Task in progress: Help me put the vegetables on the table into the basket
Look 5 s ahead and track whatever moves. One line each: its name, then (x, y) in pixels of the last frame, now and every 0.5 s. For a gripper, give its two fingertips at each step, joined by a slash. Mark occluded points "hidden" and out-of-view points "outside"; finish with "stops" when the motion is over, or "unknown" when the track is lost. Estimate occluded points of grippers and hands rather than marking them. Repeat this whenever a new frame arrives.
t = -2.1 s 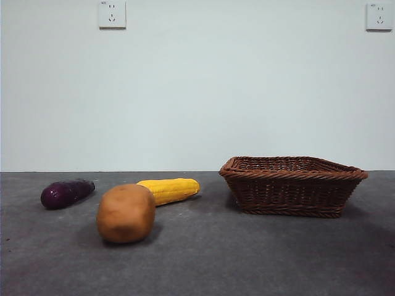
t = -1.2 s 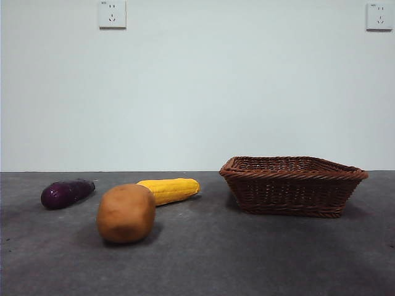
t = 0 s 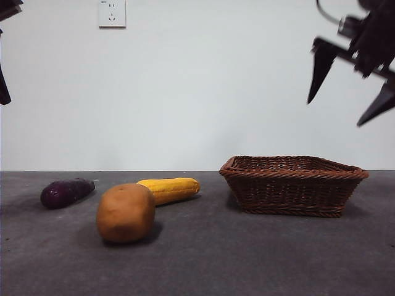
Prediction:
brown wicker basket: (293, 185) (293, 185) (302, 172) (322, 117) (332, 65) (336, 64) (336, 64) (339, 86) (308, 100) (297, 112) (302, 139)
yellow corn cob: (167, 191) (167, 191) (167, 191) (167, 191) (167, 191) (167, 191) (167, 189) (185, 55) hidden hidden (245, 149)
left gripper: (0, 108)/(7, 104) (0, 106)/(11, 101) (7, 107)/(22, 103) (60, 128)/(81, 124) (128, 156)/(164, 152) (140, 185)/(176, 187) (154, 183)/(172, 187) (168, 51)/(195, 47) (199, 75)/(236, 59) (181, 105)/(230, 76) (98, 119)/(157, 109)
right gripper: (308, 104)/(358, 126) (306, 161)/(347, 174) (331, 161)/(349, 164) (362, 102)/(371, 104) (383, 45)/(391, 47) (390, 42)/(394, 44) (392, 41)/(394, 43) (384, 66)/(393, 67) (336, 80)/(345, 81) (319, 92)/(329, 93) (325, 121)/(335, 122)

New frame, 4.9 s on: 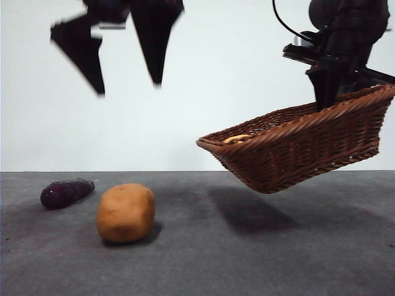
brown wicker basket: (301, 139) (307, 139) (308, 139) (299, 140) (278, 138) stops
yellow corn cob: (244, 149) (251, 149) (251, 149) (242, 150) (220, 151) (219, 151) (218, 151) (219, 151) (219, 151) (220, 152) (219, 148)
brown potato: (126, 213) (126, 213) (130, 183) (191, 75) (238, 104) (238, 140) (237, 141) (238, 141) (238, 141) (238, 140) (247, 141)
purple eggplant: (67, 193) (67, 193) (67, 193) (67, 193) (67, 193) (67, 193) (67, 193) (79, 172) (133, 80) (235, 86) hidden
left gripper: (102, 95)/(157, 85) (82, 209)/(154, 198) (106, 195)/(158, 191) (174, 95)/(221, 73) (209, 112)/(259, 77) (125, 128)/(184, 104) (39, 176)/(91, 175) (58, 172)/(99, 172) (112, 78)/(137, 70) (221, 96)/(252, 78) (189, 89)/(238, 43)
right gripper: (323, 120)/(333, 121) (333, 122)/(342, 123) (333, 122)/(342, 123) (323, 122)/(332, 123) (299, 119)/(309, 120) stops

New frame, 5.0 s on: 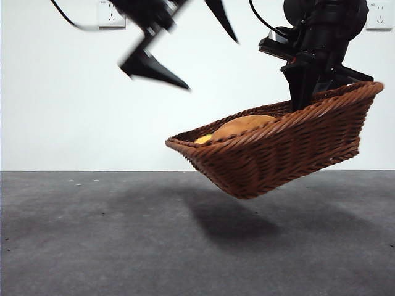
brown wicker basket: (278, 139) (310, 137) (307, 185) (306, 187) stops
yellow corn cob: (217, 149) (262, 133) (263, 177) stops
brown potato: (246, 141) (283, 136) (278, 182) stops
right gripper: (298, 120)/(307, 121) (337, 124)/(346, 126) (335, 162)/(345, 166) (368, 71)/(384, 88) outside outside outside outside outside outside outside

